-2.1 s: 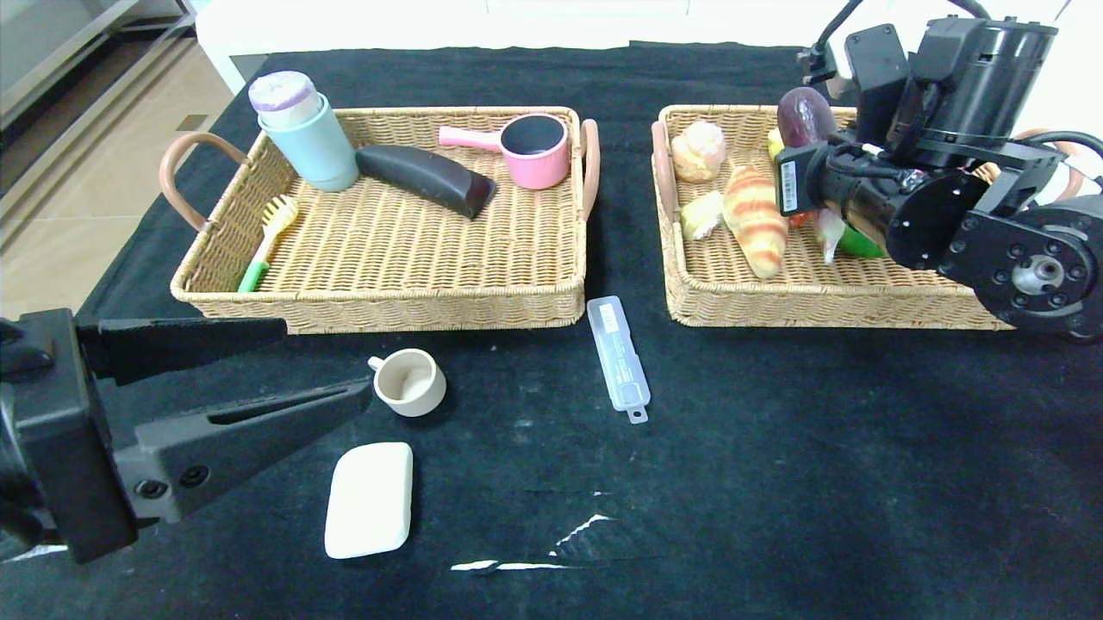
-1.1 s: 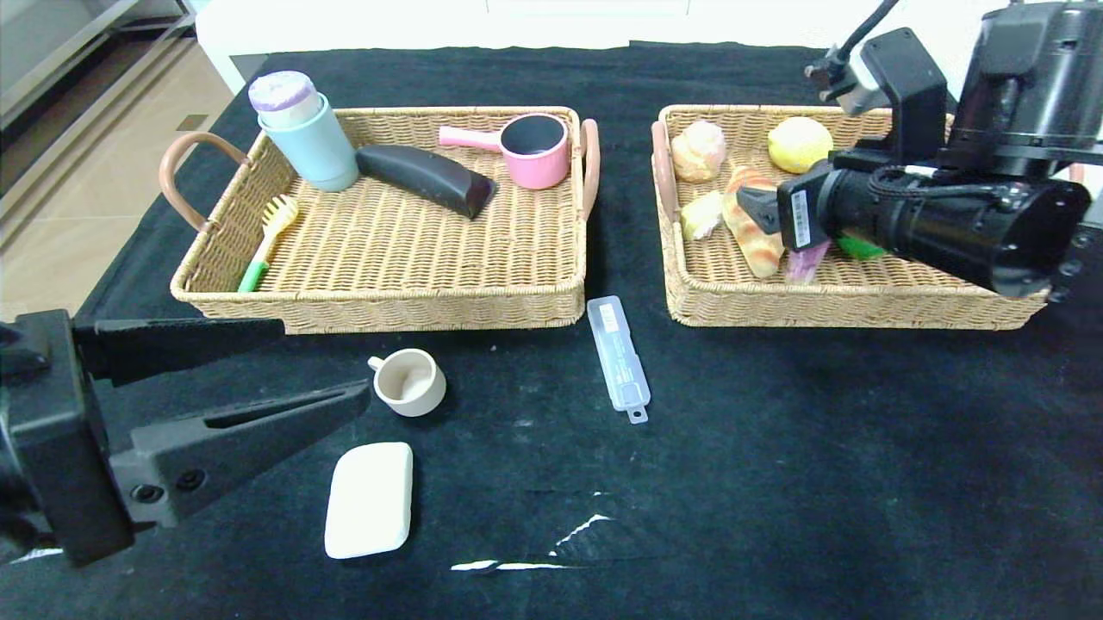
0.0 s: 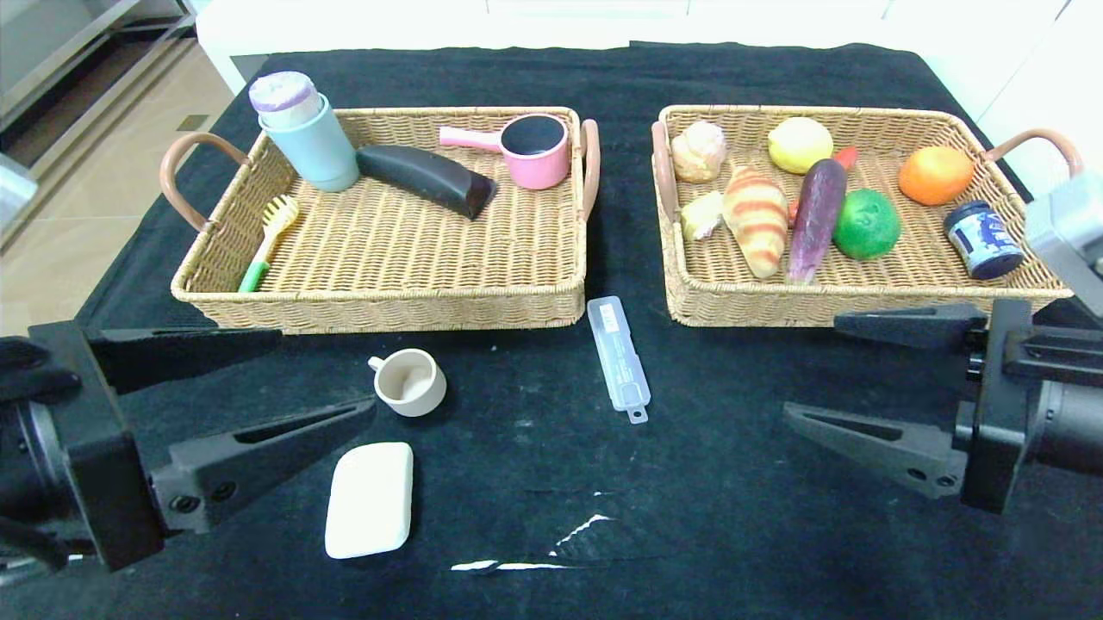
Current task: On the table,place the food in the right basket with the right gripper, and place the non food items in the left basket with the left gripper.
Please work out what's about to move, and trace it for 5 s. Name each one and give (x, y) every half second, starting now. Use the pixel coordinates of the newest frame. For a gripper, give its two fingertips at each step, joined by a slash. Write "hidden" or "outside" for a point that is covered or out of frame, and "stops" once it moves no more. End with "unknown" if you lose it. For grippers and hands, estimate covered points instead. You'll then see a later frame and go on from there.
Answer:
robot's left gripper: (278, 342)/(362, 412) (301, 364)/(389, 444) (297, 361)/(391, 432) (277, 402)/(376, 446) (274, 396)/(374, 412) (286, 374)/(382, 378) (303, 370)/(396, 373) (313, 369)/(404, 372) (333, 371)/(395, 373) (362, 376)/(372, 377) (366, 379)/(371, 380)
robot's right gripper: (796, 413)/(844, 326) (821, 452)/(862, 359) (824, 463)/(864, 369) (836, 470)/(874, 369) (852, 478)/(886, 368) (856, 471)/(892, 363) (855, 472)/(891, 364) (852, 474)/(888, 367) (848, 472)/(885, 367) stops

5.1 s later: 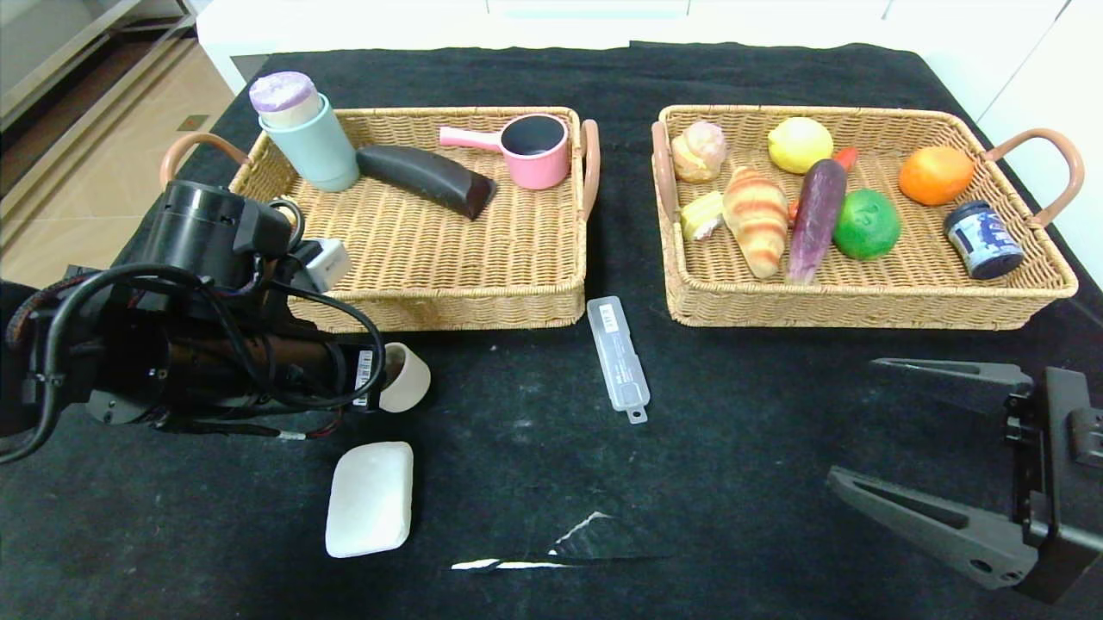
small beige cup: (398, 377) (394, 376) (384, 358) (402, 289) (419, 226) (430, 220) (427, 239) (422, 251) stops
robot's left gripper: (365, 379)/(371, 379) (361, 376)/(366, 376) (359, 357)/(364, 358) (367, 278)/(373, 278) (396, 225)/(401, 225) (402, 226)/(406, 225) (390, 231)/(421, 229) (369, 232)/(431, 227) (322, 295)/(408, 296) (294, 412)/(397, 411) (293, 475)/(398, 479)

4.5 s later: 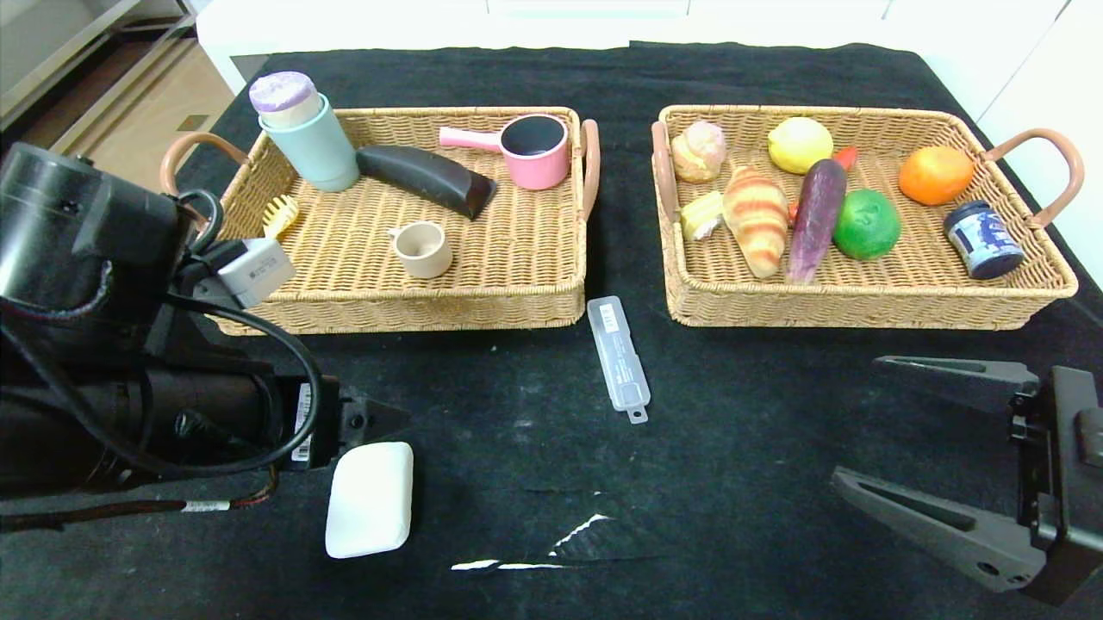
white soap bar: (369, 499) (369, 499) (369, 499) (369, 499) (365, 499) (361, 496) (356, 478) (357, 426) (381, 314) (417, 244) (439, 209)
robot's left gripper: (295, 420)/(398, 419) (293, 478)/(398, 481) (311, 493)/(414, 492) (322, 498)/(413, 499) (338, 501)/(398, 501) (340, 502)/(399, 503) (335, 491)/(395, 491) (325, 440)/(386, 439) (358, 318)/(415, 312) (393, 242)/(447, 234) (420, 204)/(471, 194)

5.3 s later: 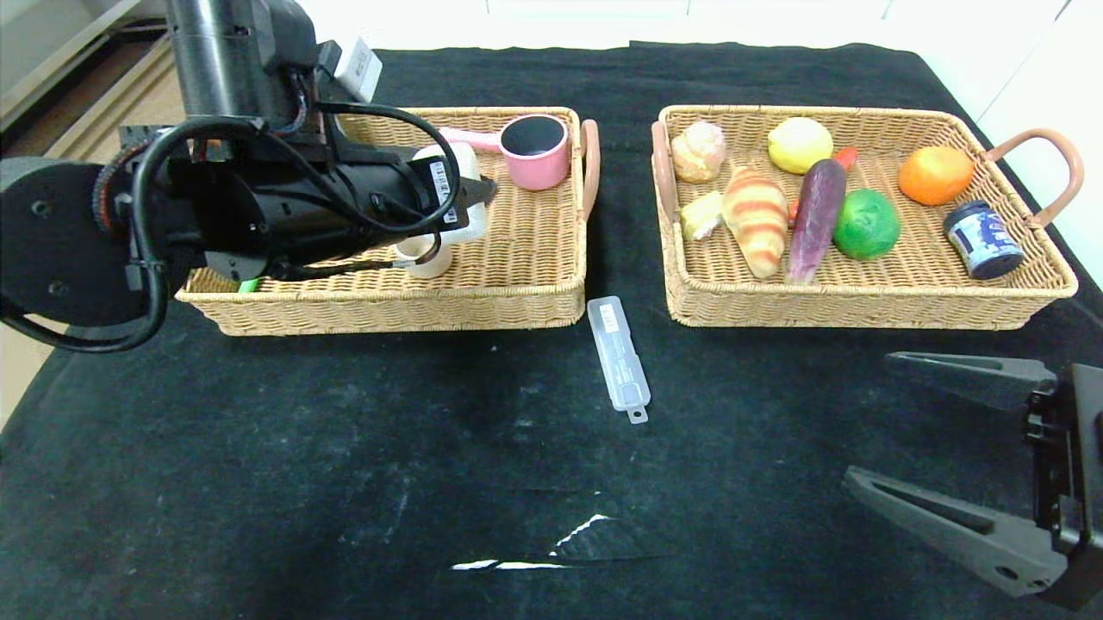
white soap bar: (448, 195) (466, 221) (484, 248) (502, 236) stops
robot's left gripper: (427, 201)/(477, 191) (437, 212)/(484, 205) (430, 213)/(492, 204) (413, 221)/(490, 214) (393, 276)/(474, 284) (351, 339)/(433, 363) (327, 333)/(409, 355) (311, 318)/(396, 340) (277, 290)/(365, 310) (267, 282)/(357, 302) (267, 282)/(356, 302)
robot's right gripper: (857, 472)/(894, 364) (860, 470)/(897, 362) (864, 471)/(900, 362) (864, 474)/(899, 364) (856, 489)/(890, 377) (821, 495)/(858, 393) (785, 468)/(846, 381) (710, 453)/(798, 375) (607, 379)/(712, 342) (579, 337)/(678, 316) (573, 352)/(667, 330)

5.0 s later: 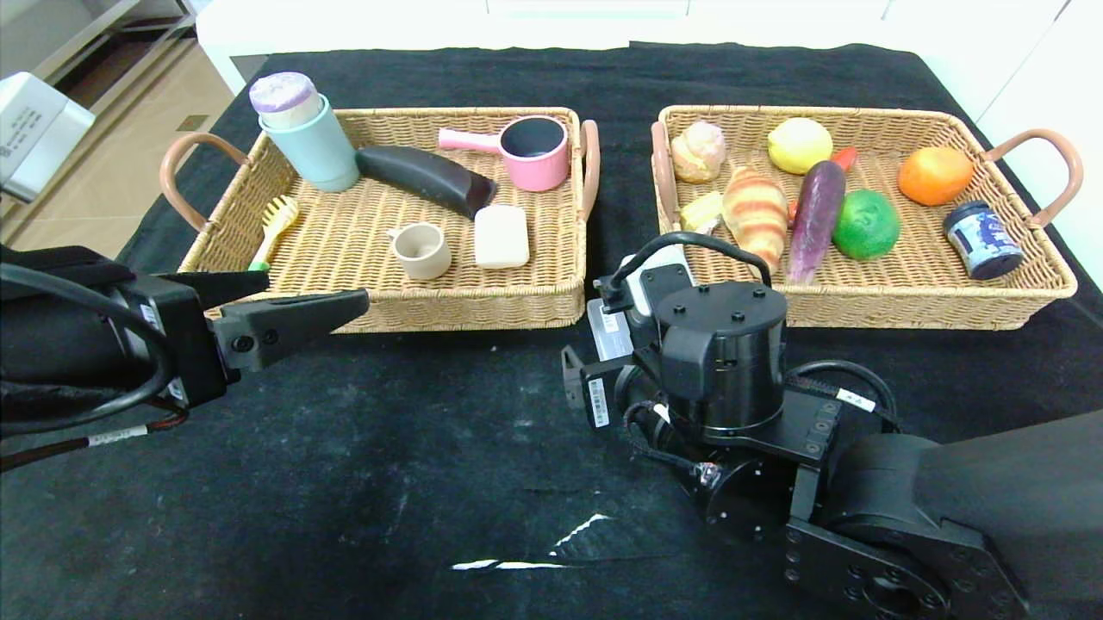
translucent plastic case: (619, 356) (619, 356) (619, 356) (619, 356) (619, 356) (619, 356) (620, 350) (633, 332) (626, 291) (587, 236) (564, 222)
robot's left gripper: (267, 282)/(356, 302) (266, 281)/(355, 301) (264, 280)/(354, 301) (264, 281)/(354, 301) (266, 283)/(355, 303) (268, 284)/(357, 304) (272, 286)/(361, 307) (271, 285)/(361, 305) (267, 284)/(356, 304) (255, 276)/(345, 295) (243, 265)/(335, 283)
robot's right gripper: (573, 352)/(667, 330) (576, 354)/(666, 334) (577, 357)/(666, 338) (592, 359)/(647, 346) (604, 358)/(636, 351) (603, 361)/(636, 353) (598, 353)/(633, 345) (616, 333)/(653, 326) (603, 294)/(644, 284) (563, 230)/(605, 218) (524, 230)/(564, 218)

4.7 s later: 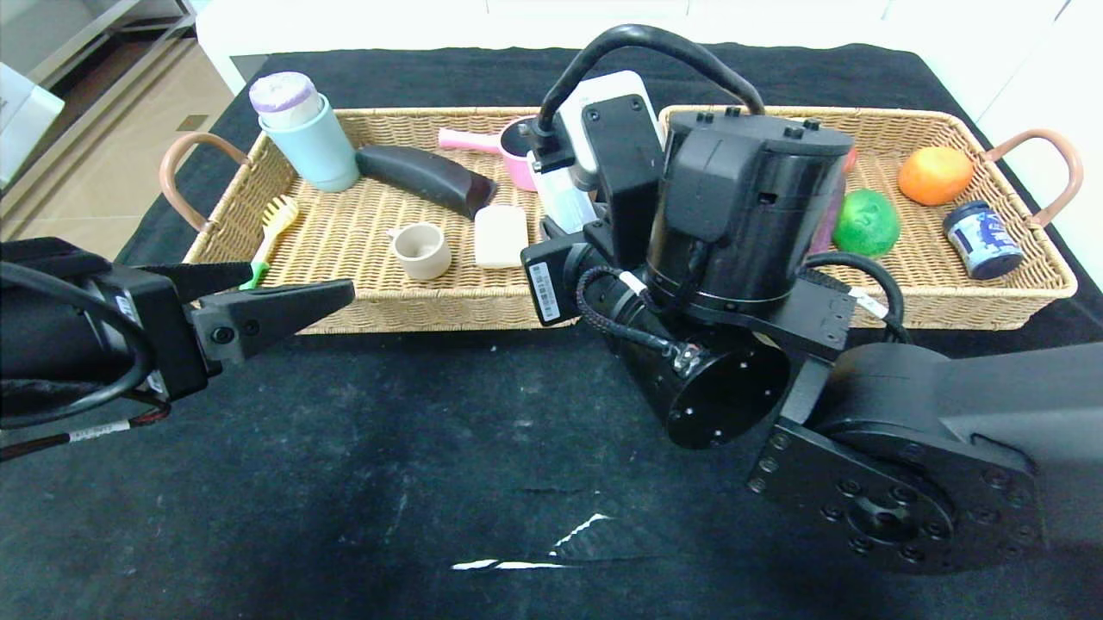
translucent plastic case: (572, 217) (559, 224) (546, 232) (536, 238) (539, 241) (541, 244) stops
robot's left gripper: (250, 273)/(341, 291) (240, 263)/(332, 281) (240, 263)/(332, 281) (242, 265)/(333, 282) (244, 267)/(336, 285) (245, 268)/(336, 286) (248, 273)/(339, 291) (255, 282)/(346, 305) (249, 289)/(340, 317) (219, 333)/(309, 375) (61, 439)/(157, 505)
robot's right gripper: (546, 223)/(589, 211) (515, 234)/(555, 222) (516, 226)/(553, 213) (515, 224)/(552, 211) (501, 230)/(565, 208) (492, 227)/(578, 199) (502, 241)/(600, 207) (576, 281)/(677, 234) (739, 287)/(841, 242) (912, 319)/(1018, 278) (1049, 409)/outside

